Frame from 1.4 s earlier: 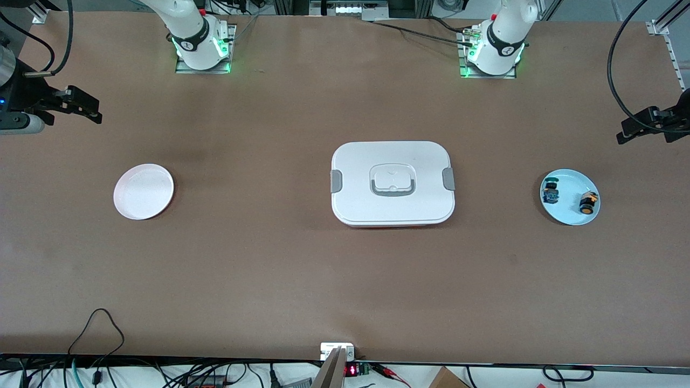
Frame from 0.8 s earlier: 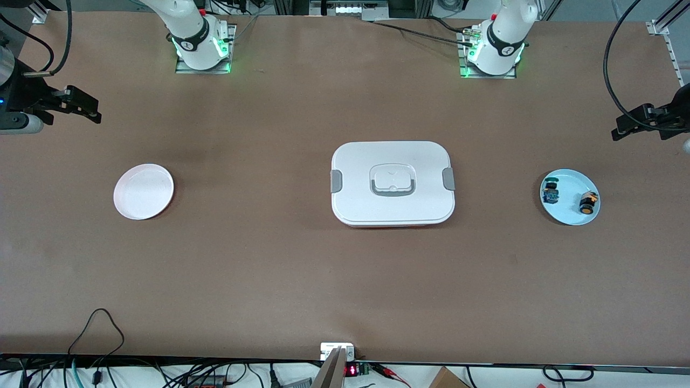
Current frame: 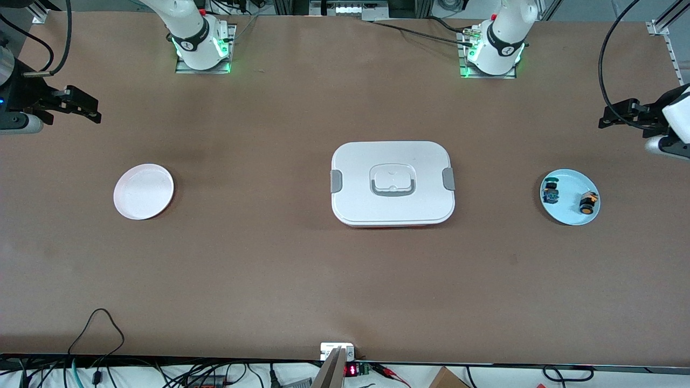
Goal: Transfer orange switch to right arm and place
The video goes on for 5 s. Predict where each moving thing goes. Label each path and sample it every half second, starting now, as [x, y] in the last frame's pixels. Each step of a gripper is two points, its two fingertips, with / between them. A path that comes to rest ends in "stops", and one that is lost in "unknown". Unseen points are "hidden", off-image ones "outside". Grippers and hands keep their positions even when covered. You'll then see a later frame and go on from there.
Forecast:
robot's left gripper: [601, 124]/[642, 134] [605, 147]/[630, 171] [625, 171]/[638, 201] [614, 186]/[614, 216] [604, 187]/[596, 213] [603, 190]/[595, 215] [593, 195]/[585, 218] [596, 195]/[589, 219] [598, 195]/[588, 217] stops

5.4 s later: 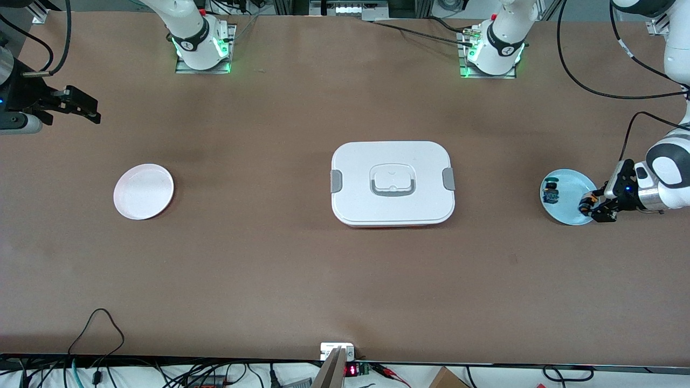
orange switch: [589, 203] [585, 204] [547, 195] [469, 178] [325, 173] [271, 151] [248, 133] [245, 126] stops
robot's left gripper: [591, 196]/[584, 213] [586, 196]/[582, 214] [549, 185]/[546, 209] [469, 160]/[461, 190] [320, 157]/[318, 193] [261, 141]/[267, 176] [236, 110]/[246, 146] stops
robot's right gripper: [52, 122]/[96, 121] [51, 122]/[95, 121] [50, 122]/[93, 121] [66, 122]/[106, 120] [103, 129]/[135, 123] [171, 130]/[184, 116] [203, 130]/[192, 123] [212, 129]/[192, 129] [232, 124]/[213, 124] [244, 126]/[227, 127] [251, 123]/[236, 122]

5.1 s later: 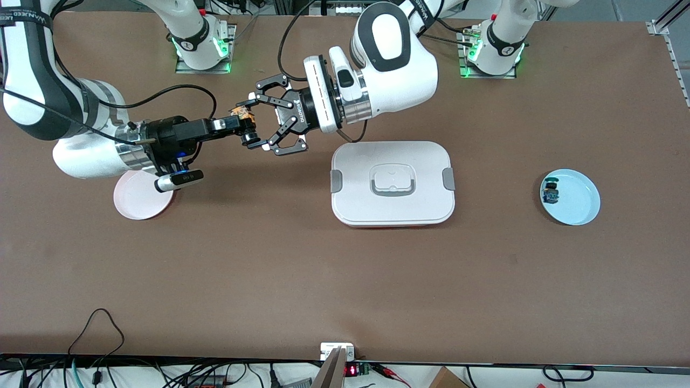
orange switch: [245, 126] [245, 126] [245, 126] [246, 128] [243, 132] [228, 127] [210, 122] [162, 124] [127, 143] hidden hidden
robot's left gripper: [237, 110]/[247, 146] [237, 110]/[247, 146] [237, 110]/[247, 146] [245, 113]/[259, 159] [329, 167]/[342, 220] [474, 225]/[486, 273] [629, 247]/[663, 291] outside outside [660, 153]/outside [600, 136]/[647, 150]
robot's right gripper: [253, 122]/[238, 121] [255, 119]/[249, 119] [255, 119]/[249, 118] [255, 122]/[250, 121] [254, 120]/[248, 119] [246, 117]/[241, 115] [220, 114]/[219, 110] [175, 118]/[179, 112] [120, 144]/[127, 136] [109, 176]/[114, 165] [109, 187]/[113, 177]

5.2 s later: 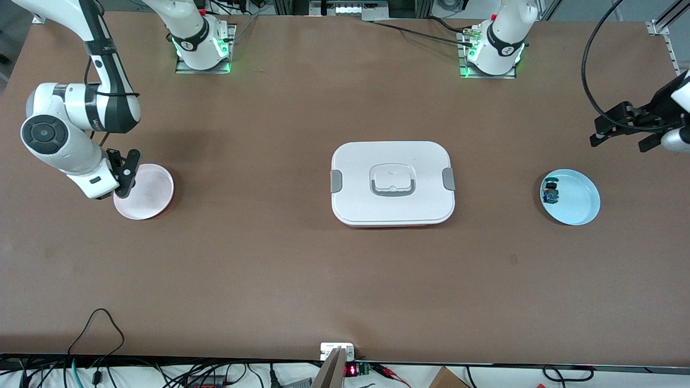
robot's left gripper: [592, 142]/[638, 148] [585, 144]/[629, 147] [590, 145]/[635, 146] [598, 150]/[643, 150] [603, 153]/[651, 152] stops
robot's right gripper: [114, 189]/[118, 179] [129, 193]/[132, 183] [130, 193]/[133, 184] [137, 192]/[139, 183] [128, 198]/[136, 177] [104, 193]/[117, 165] [87, 189]/[106, 159] [79, 165]/[113, 146] [102, 133]/[138, 129] [50, 144]/[89, 144] [43, 145]/[84, 146]

